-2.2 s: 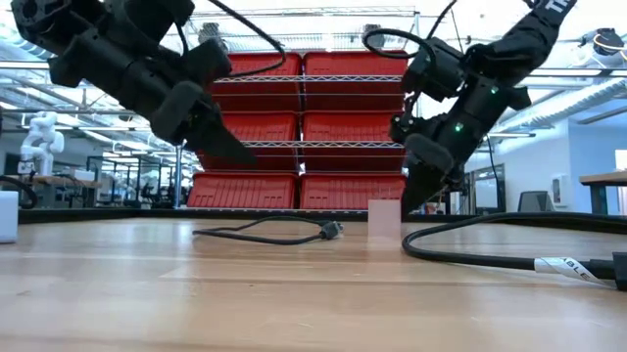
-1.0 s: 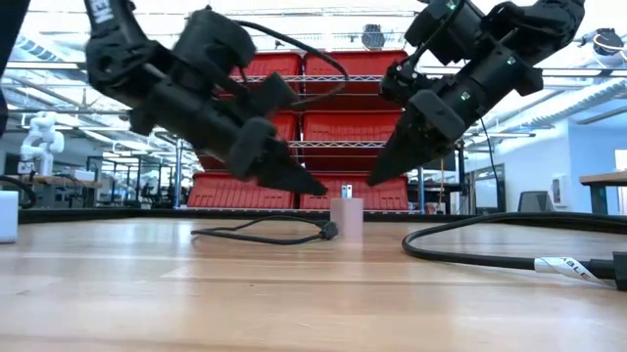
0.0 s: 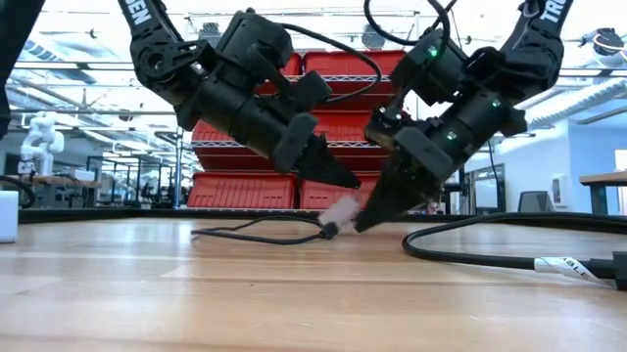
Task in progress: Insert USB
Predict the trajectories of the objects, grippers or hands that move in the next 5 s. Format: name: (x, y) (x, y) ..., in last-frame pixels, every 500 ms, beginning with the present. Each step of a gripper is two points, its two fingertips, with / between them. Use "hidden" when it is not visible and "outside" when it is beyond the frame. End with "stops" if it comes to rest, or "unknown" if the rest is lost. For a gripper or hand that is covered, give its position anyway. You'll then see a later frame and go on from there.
pink USB wall charger: (340, 212) (343, 223) (343, 223) (350, 221) (362, 217) (362, 217) (364, 217) (362, 219) (355, 222) (355, 222) (360, 222)
white power strip: (6, 217) (6, 217) (6, 217) (6, 217) (6, 217) (6, 217) (7, 217) (23, 218) (48, 219) (49, 219) (42, 219)
robot's left gripper: (358, 186)/(358, 186) (342, 182)/(342, 182) (167, 170)/(167, 170) outside outside outside outside outside (107, 188)/(105, 188) (106, 190)/(104, 190) (115, 186)/(114, 186)
robot's right gripper: (354, 225)/(354, 225) (389, 190)/(389, 193) (359, 162)/(352, 163) (340, 202)/(326, 198) (352, 219)/(332, 209) (367, 204)/(345, 196) (363, 208)/(349, 204) (357, 195)/(353, 195) (372, 170)/(367, 169) (335, 199)/(352, 202) (348, 219)/(356, 212)

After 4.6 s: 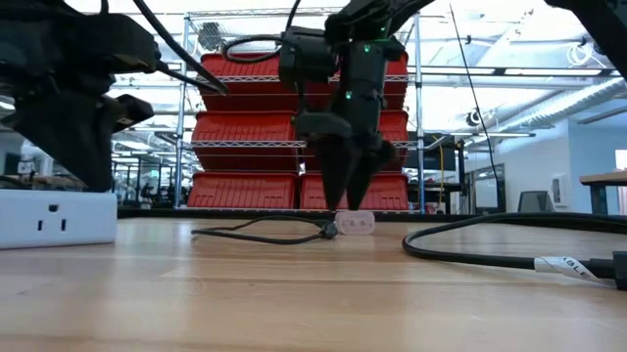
pink USB wall charger: (355, 222) (364, 222) (393, 223) (425, 224) (432, 224) (432, 224) (432, 224) (427, 224) (389, 197) (339, 167) (315, 158)
robot's left gripper: (108, 190)/(107, 190) (116, 186)/(115, 186) (117, 185)/(116, 185) (117, 185)/(116, 185) (118, 184)/(117, 184) (117, 184)/(115, 184) (116, 185)/(115, 185) (118, 175)/(117, 175) outside outside (57, 234)/(57, 234)
robot's right gripper: (334, 207)/(355, 209) (356, 214)/(358, 207) (362, 205)/(383, 201) (377, 236)/(391, 229) (389, 197)/(384, 192) (430, 195)/(421, 189) (426, 215)/(415, 208) (422, 233)/(416, 227) (390, 218)/(385, 215) (329, 161)/(328, 163) (271, 134)/(278, 141)

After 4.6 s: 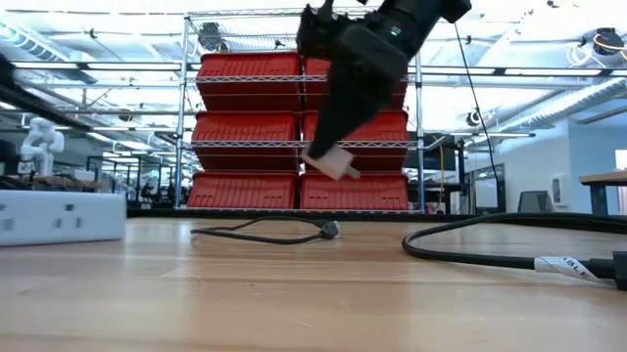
pink USB wall charger: (328, 161) (311, 157) (295, 153) (288, 152) (282, 143) (271, 129) stops
white power strip: (56, 217) (46, 216) (35, 215) (47, 216) (51, 218) (41, 219) (33, 217) (27, 214) (30, 214) (53, 215) (130, 216)
short thin black cable: (268, 231) (268, 231) (268, 231) (268, 231) (268, 231) (268, 231) (268, 231) (268, 231) (268, 231) (268, 231) (283, 231)
robot's left gripper: outside (59, 216)/(59, 216) outside outside (22, 226)/(22, 226) outside outside (35, 200)/(35, 200) outside outside (38, 238)/(38, 238)
robot's right gripper: (316, 153)/(317, 155) (268, 132)/(276, 139) (269, 133)/(276, 140) (271, 135)/(279, 140) (248, 99)/(259, 109) (250, 101)/(260, 112) (251, 102)/(261, 112) (253, 107)/(263, 116) stops

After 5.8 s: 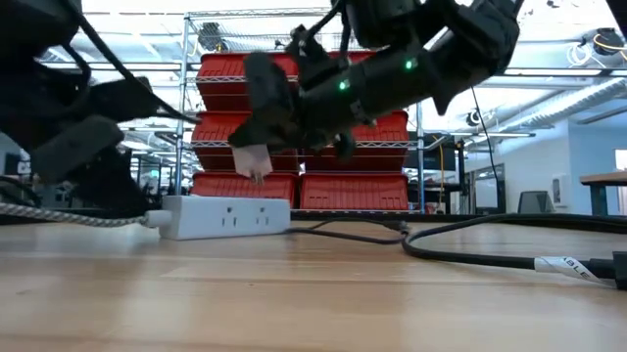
pink USB wall charger: (252, 157) (257, 169) (258, 171) (253, 174) (250, 159) (234, 85) (227, 15) hidden hidden hidden hidden
white power strip: (225, 217) (233, 218) (234, 218) (240, 219) (228, 219) (190, 221) stops
short thin black cable: (346, 231) (356, 231) (356, 231) (373, 231) (380, 232) stops
thick black cable with label: (519, 247) (519, 247) (519, 247) (540, 248) (549, 248) stops
robot's left gripper: (160, 220)/(161, 220) (166, 233)/(166, 233) (170, 231)/(170, 231) (180, 219)/(180, 219) (184, 192)/(184, 192) (191, 99)/(191, 99) outside outside outside outside outside
robot's right gripper: (237, 134)/(254, 142) (242, 149)/(260, 156) (243, 156)/(261, 162) (241, 170)/(259, 177) (232, 138)/(248, 146) (211, 55)/(229, 72) outside outside outside outside outside

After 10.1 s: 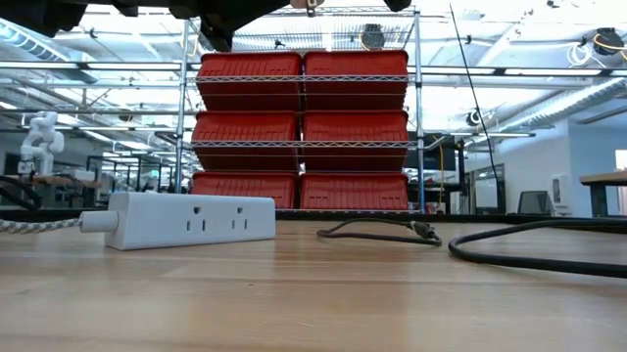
pink USB wall charger: (308, 2) (308, 2) (308, 3) (307, 4) (306, 5) (306, 7) (305, 12) (304, 17) (300, 30) (297, 43) (294, 57)
robot's left gripper: outside outside outside outside outside outside (302, 19)/outside (302, 19)/outside (302, 19)/outside (298, 40)/(300, 23) (293, 66)/(294, 55)
robot's right gripper: outside outside outside outside outside outside outside outside outside (344, 29)/(344, 54) outside/(310, 24)

